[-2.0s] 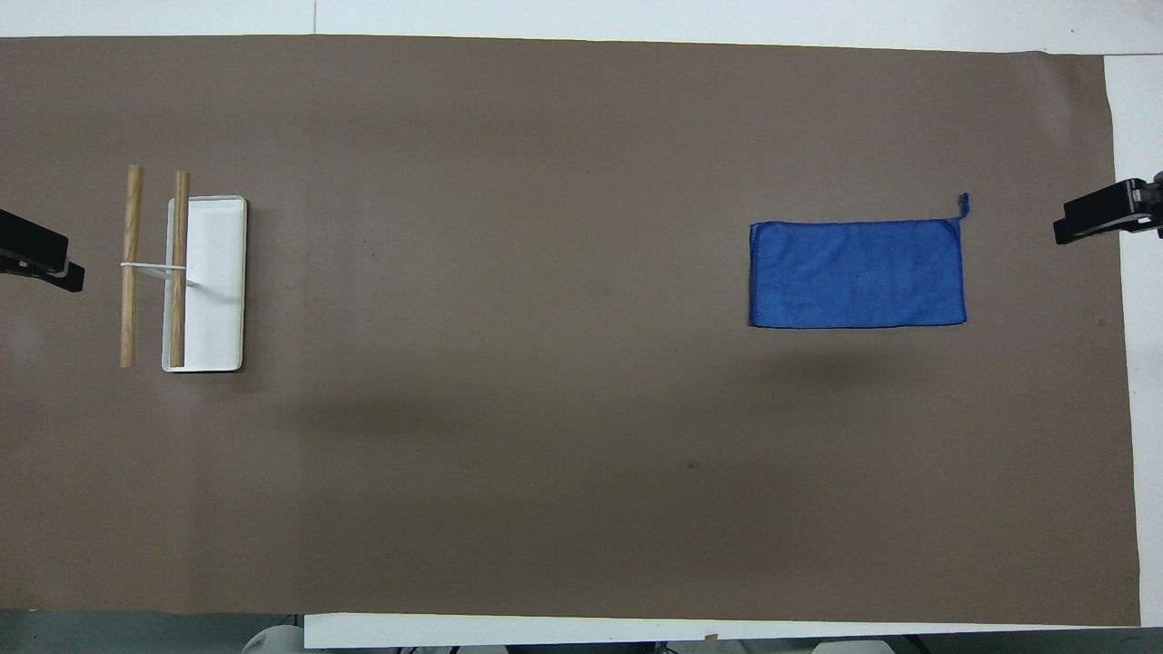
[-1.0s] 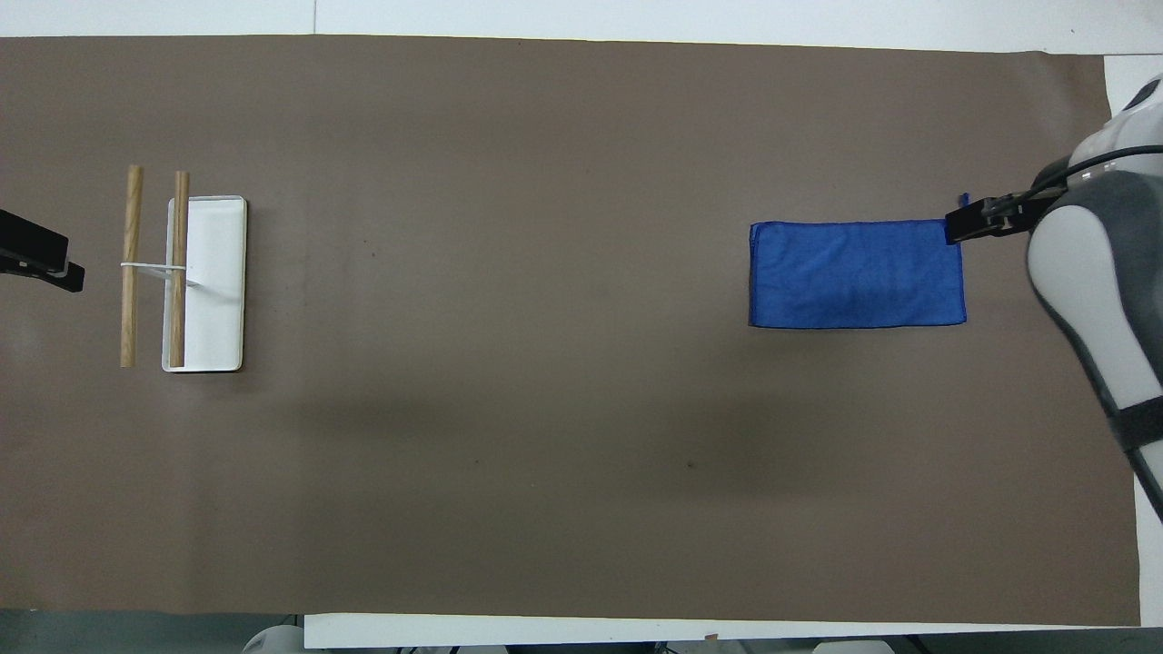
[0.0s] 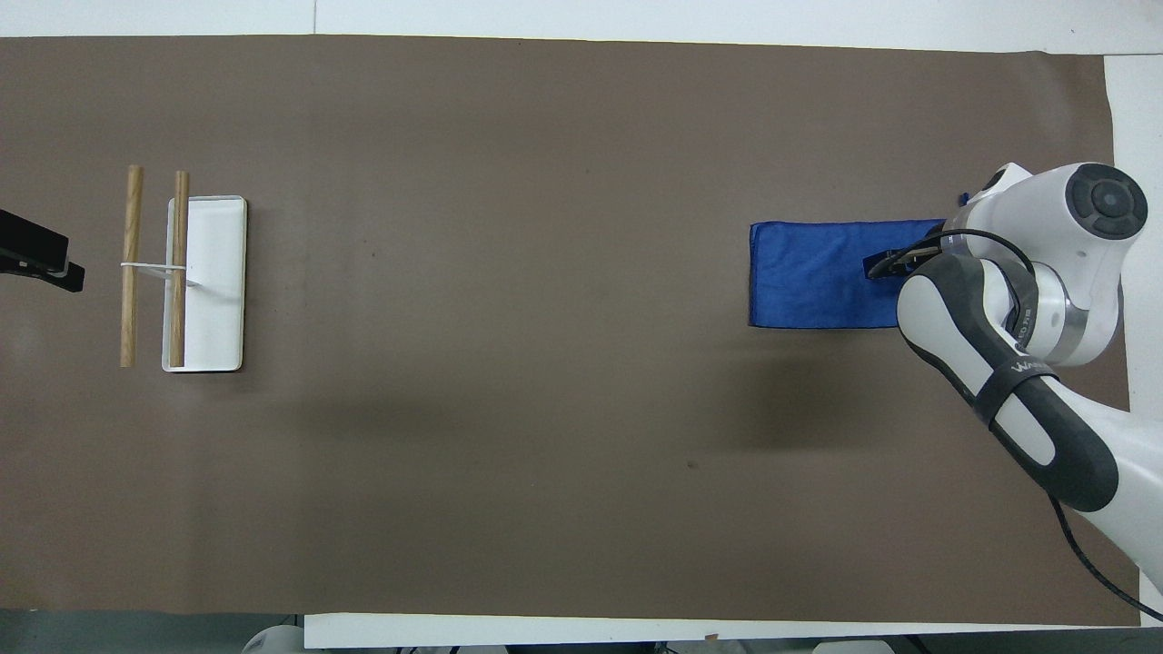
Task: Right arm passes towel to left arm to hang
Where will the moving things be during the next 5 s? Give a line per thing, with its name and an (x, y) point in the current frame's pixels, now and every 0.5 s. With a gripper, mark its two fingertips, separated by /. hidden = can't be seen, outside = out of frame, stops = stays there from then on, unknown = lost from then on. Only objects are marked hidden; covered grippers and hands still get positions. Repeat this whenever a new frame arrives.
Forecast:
blue towel: (858, 273) (858, 273) (859, 272) (835, 272) (726, 289) (512, 273) (386, 253) (339, 251) (329, 251) stops
left gripper: (84, 271)/(80, 289) (84, 271)/(80, 289) (84, 271)/(80, 289) (84, 271)/(80, 289) (84, 271)/(80, 289) (98, 257)/(99, 276) (171, 198)/(155, 291) (240, 210)/(242, 306) (251, 200)/(263, 295) (275, 219)/(299, 306) (285, 249)/(291, 295)
right gripper: (863, 260)/(870, 278) (863, 266)/(872, 284) (872, 263)/(876, 274) (849, 243)/(855, 254) (718, 256)/(725, 266) (535, 246)/(541, 260) (414, 225)/(418, 238) (369, 222)/(373, 235) (360, 222)/(363, 234) stops

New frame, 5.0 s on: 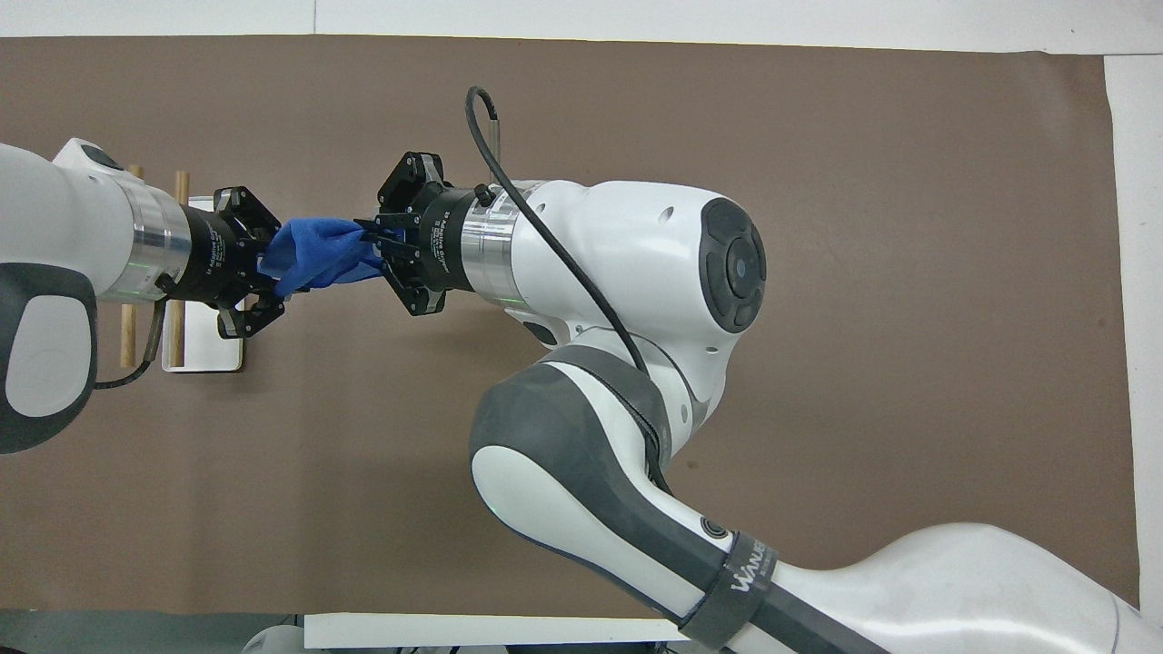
blue towel: (327, 253) (329, 253) (331, 254) (307, 278) (352, 286) (275, 261) (216, 238) (189, 247) (148, 232) (133, 228) (126, 230)
left gripper: (285, 251)/(291, 294) (287, 265)/(287, 276) (287, 265)/(287, 276) (287, 260)/(285, 271) (284, 237)/(277, 248) (234, 218)/(229, 228) (179, 195)/(174, 204) (135, 187)/(129, 196) (84, 179)/(80, 188) (58, 169)/(54, 179) (41, 169)/(37, 177)
right gripper: (358, 222)/(362, 234) (358, 221)/(362, 235) (353, 217)/(366, 249) (356, 185)/(376, 280) (493, 170)/(544, 238) (738, 211)/(745, 229) (959, 214)/(956, 249) (1023, 222)/(1025, 240) (1048, 228)/(1052, 248) stops

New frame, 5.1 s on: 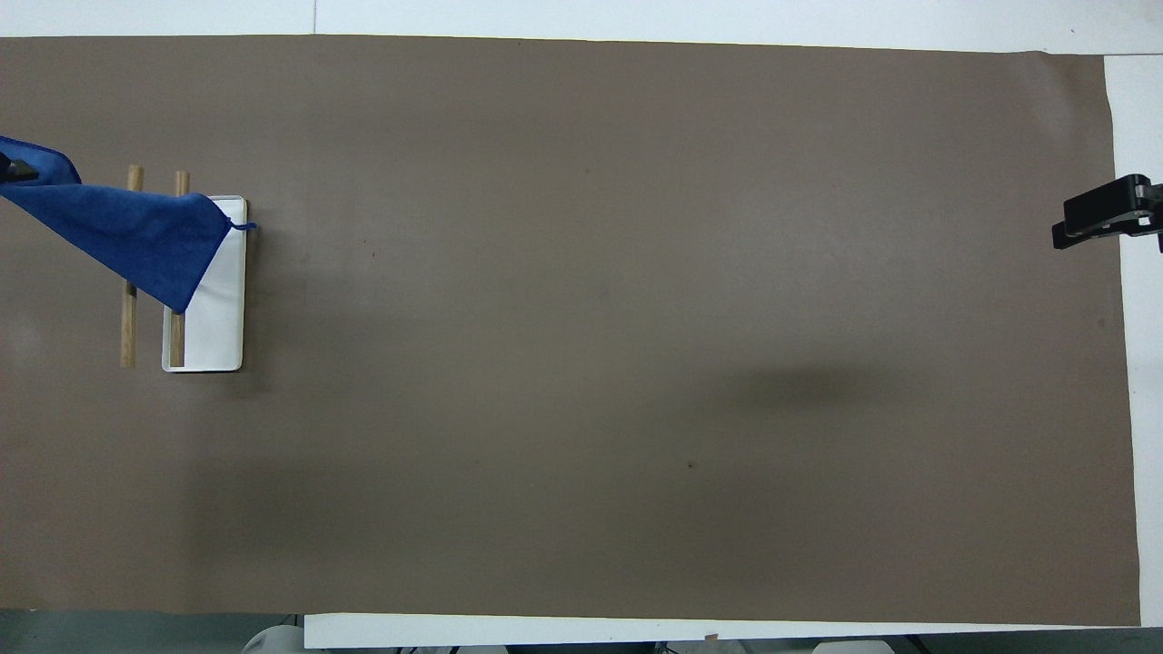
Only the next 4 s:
blue towel: (125, 231) (128, 236) (131, 249) (138, 262) (143, 282) (170, 290) stops
left gripper: (38, 171)/(35, 178) (30, 190)/(26, 197) (21, 221)/(19, 230) (42, 254)/(39, 263) (49, 287)/(45, 296) (38, 275)/(45, 289) outside (35, 247)/(36, 267) (49, 243)/(49, 263)
right gripper: (1052, 227)/(1056, 247) (1052, 227)/(1056, 247) (1052, 229)/(1056, 249) (1052, 229)/(1056, 249) (1052, 231)/(1056, 251) (1052, 231)/(1056, 251) (1055, 231)/(1059, 251) (1064, 228)/(1068, 248) (1076, 220)/(1079, 240)

